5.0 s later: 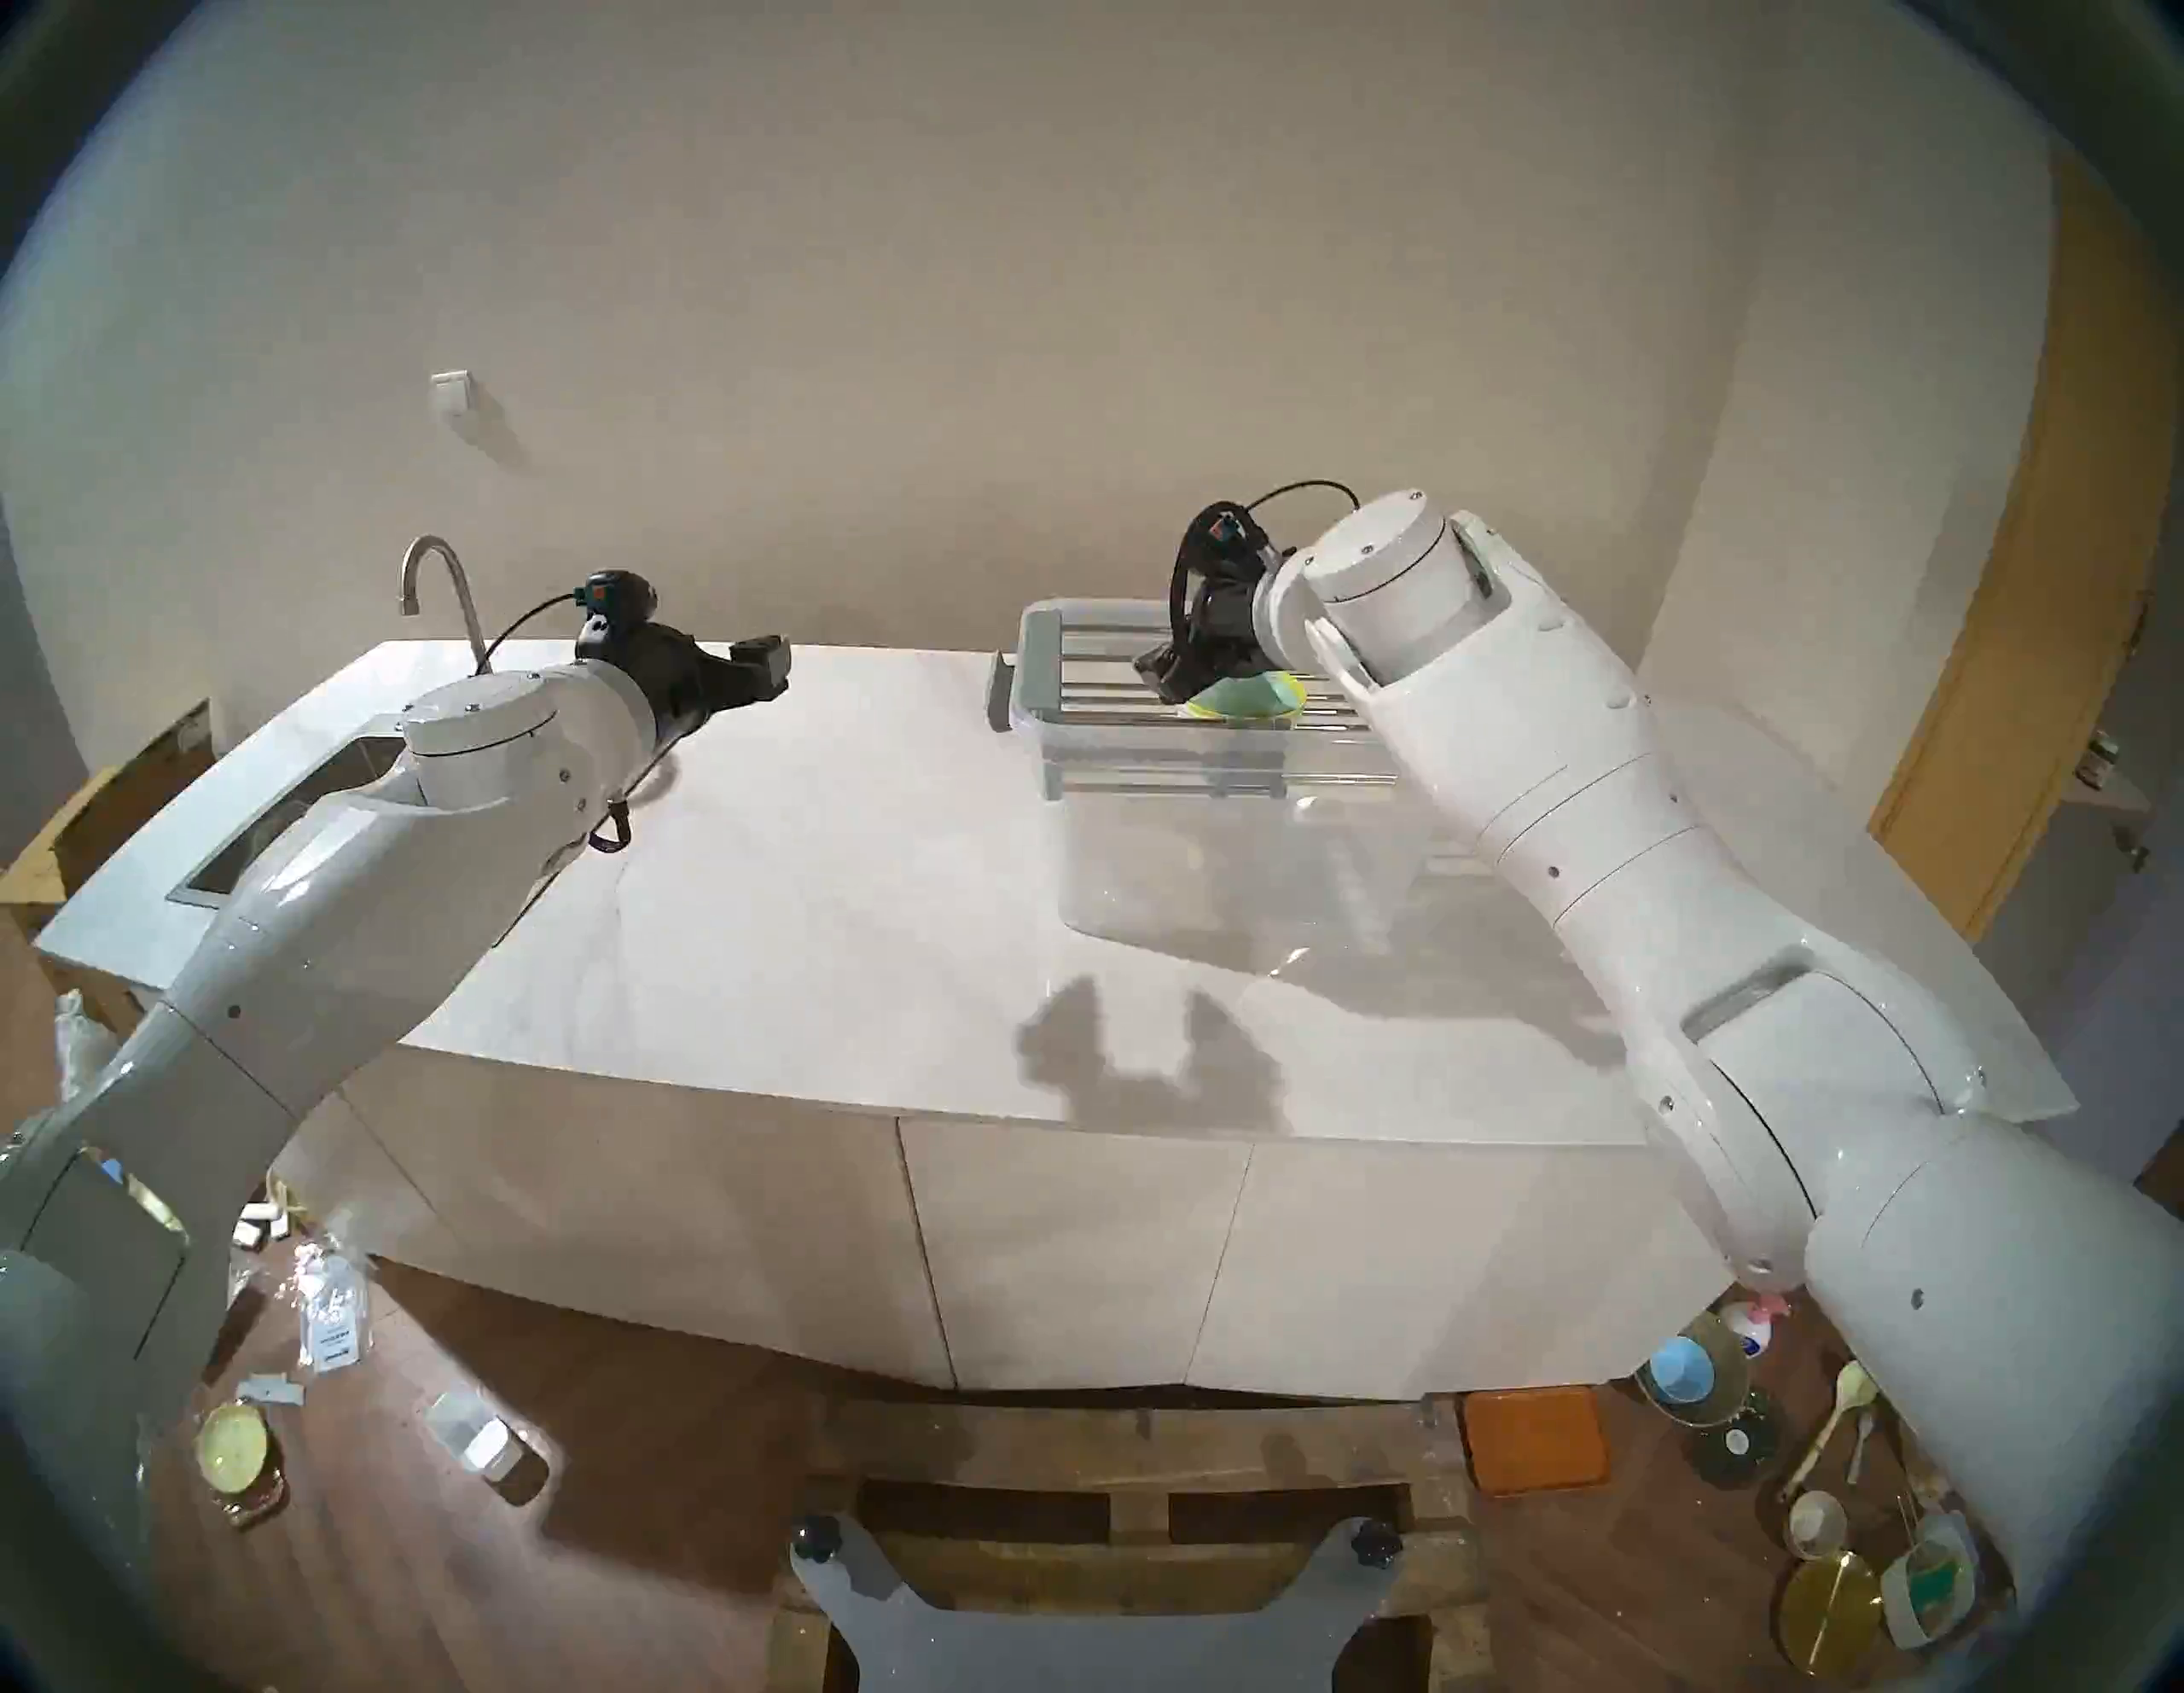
green bowl: (1232, 676) (1232, 676) (1232, 676) (1232, 676) (1232, 676) (1241, 668) (1255, 655) (1268, 643) (1275, 633) (1280, 643) (1282, 653)
robot's right gripper: (1189, 607)/(1130, 667) (1178, 636)/(1147, 668) (1175, 649)/(1152, 672) (1202, 602)/(1140, 664) (1236, 619)/(1174, 678) (1226, 650)/(1206, 669) (1219, 657)/(1204, 671) (1223, 642)/(1220, 644) (1230, 634)/(1227, 636) (1241, 651)/(1238, 654) (1241, 660)/(1239, 663)

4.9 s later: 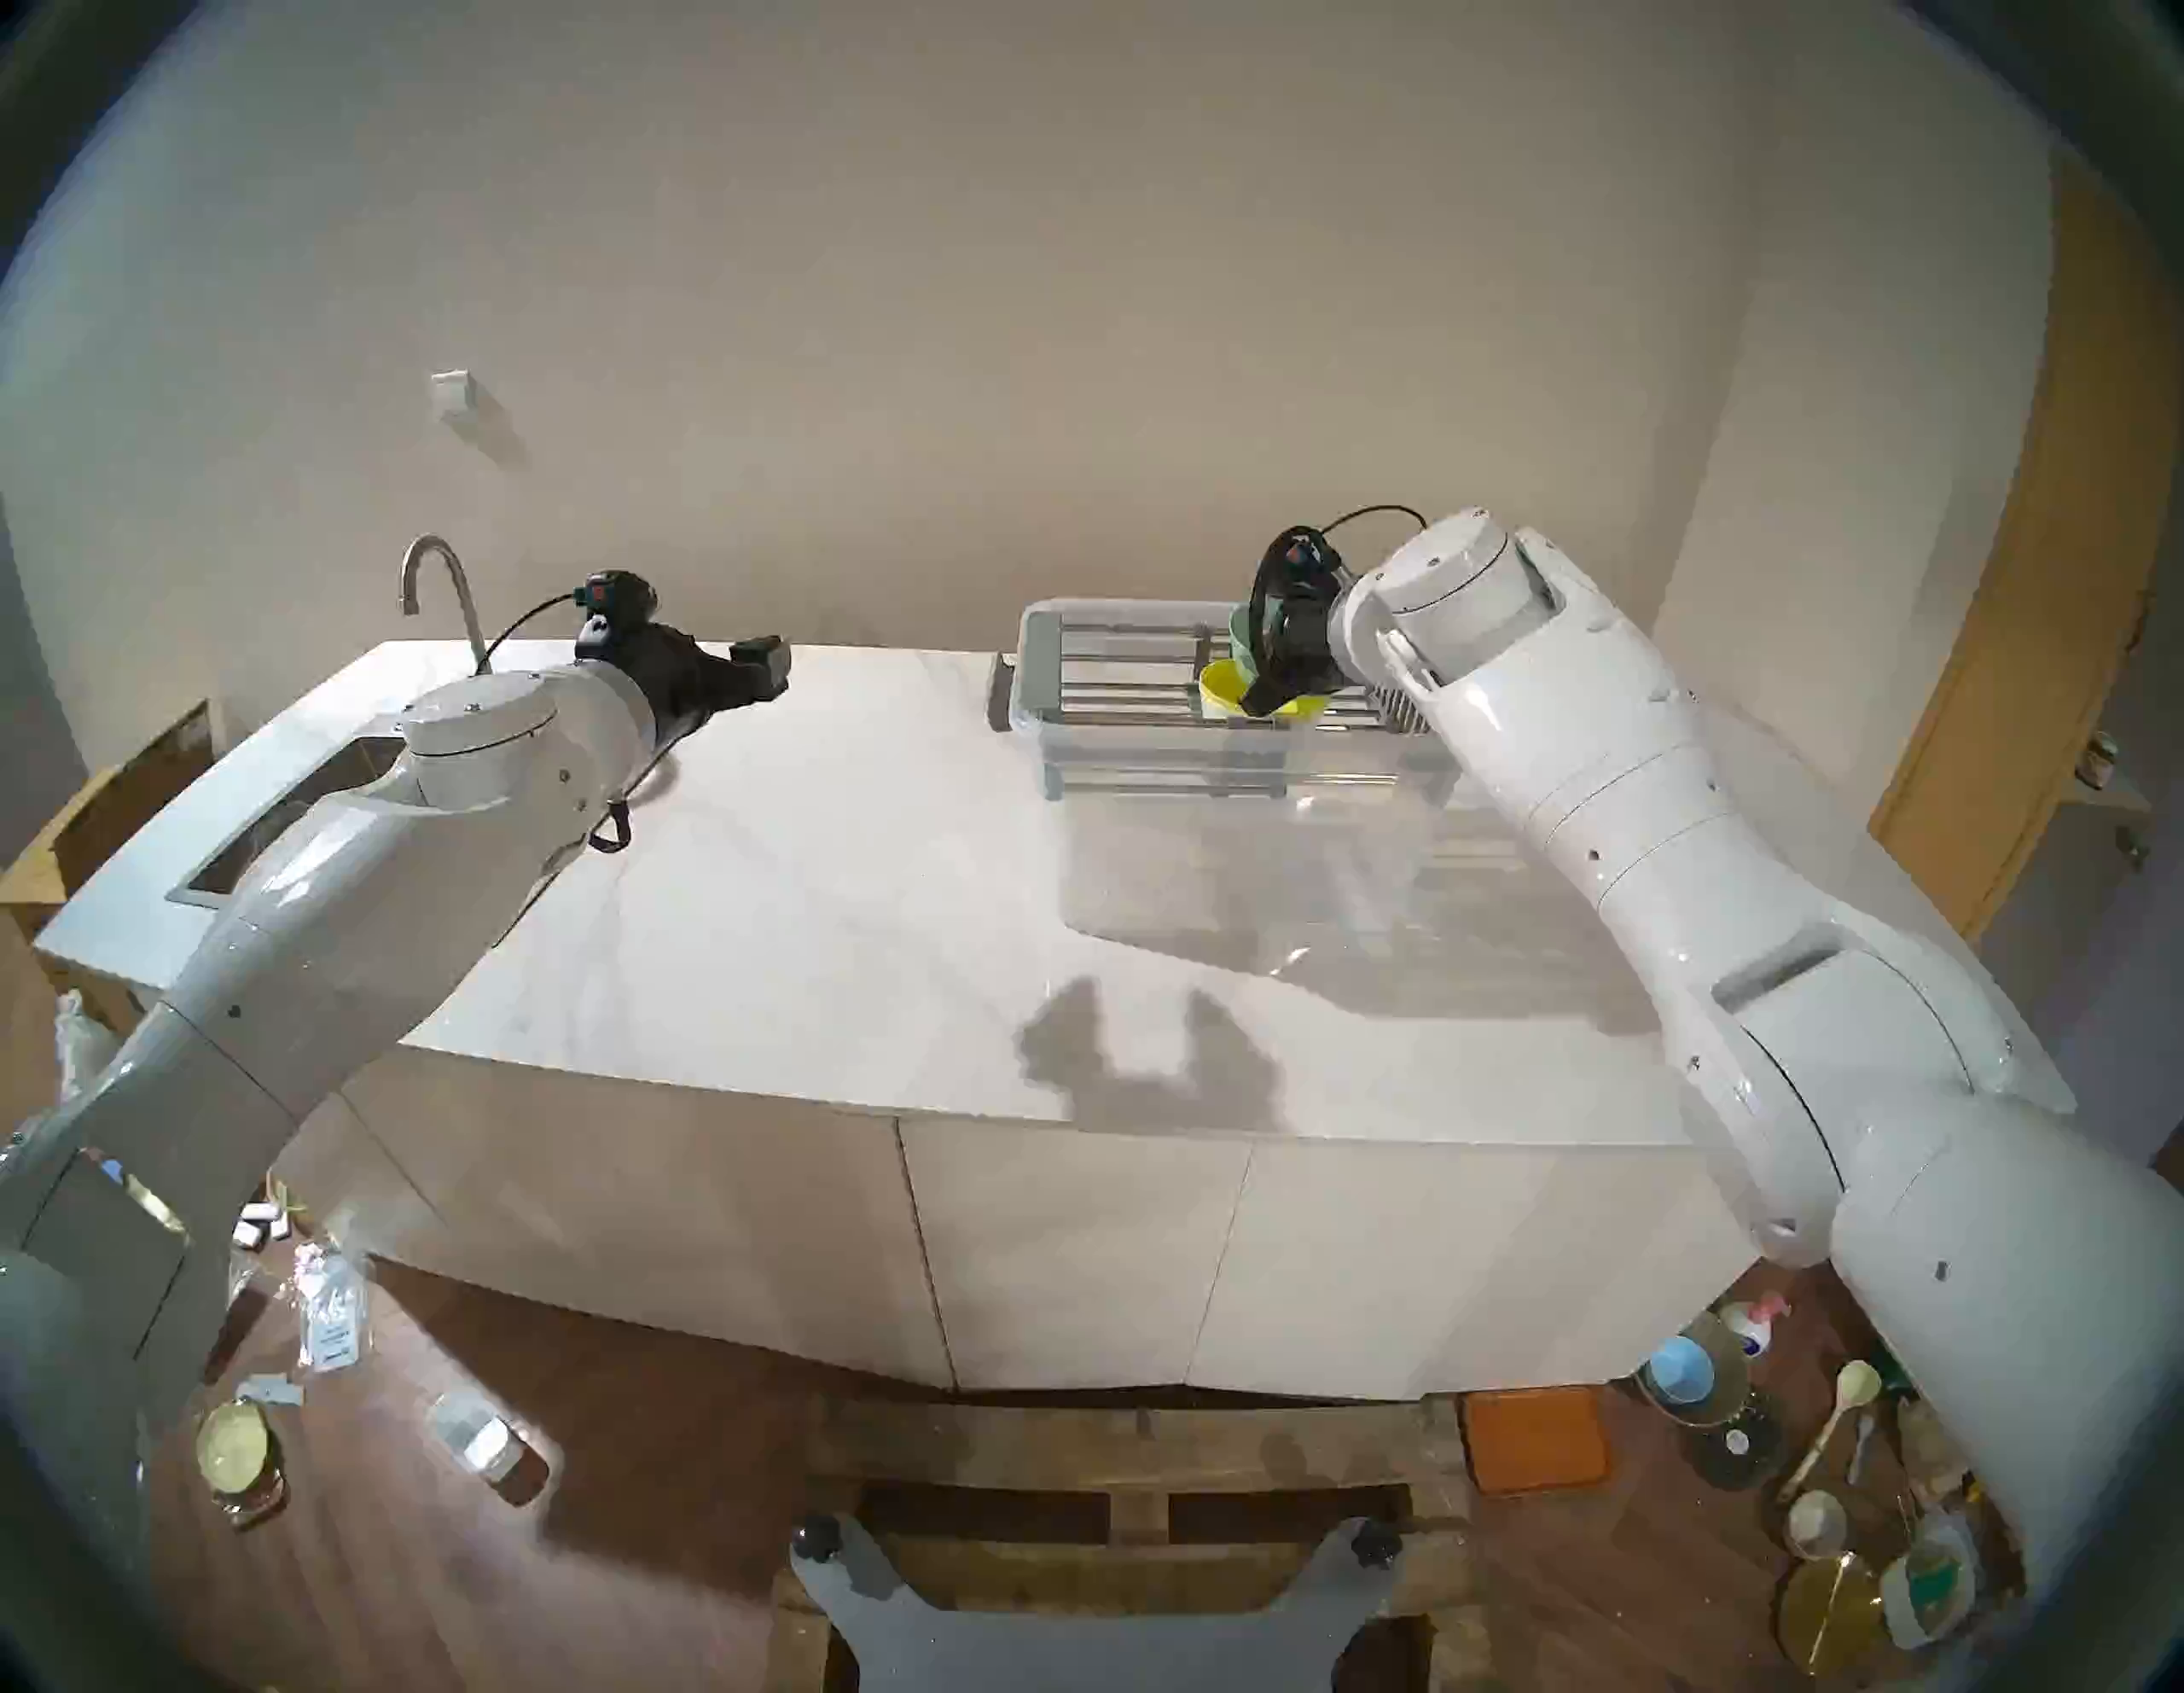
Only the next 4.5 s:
robot's right gripper: (1242, 660)/(1240, 663) (1238, 653)/(1236, 655) (1233, 651)/(1230, 653) (1229, 670)/(1227, 672) (1265, 644)/(1204, 707) (1311, 547)/(1240, 605) (1507, 443)/(1408, 478) (1684, 585)/(1579, 590) (1697, 598)/(1593, 598) (1725, 606)/(1620, 602)

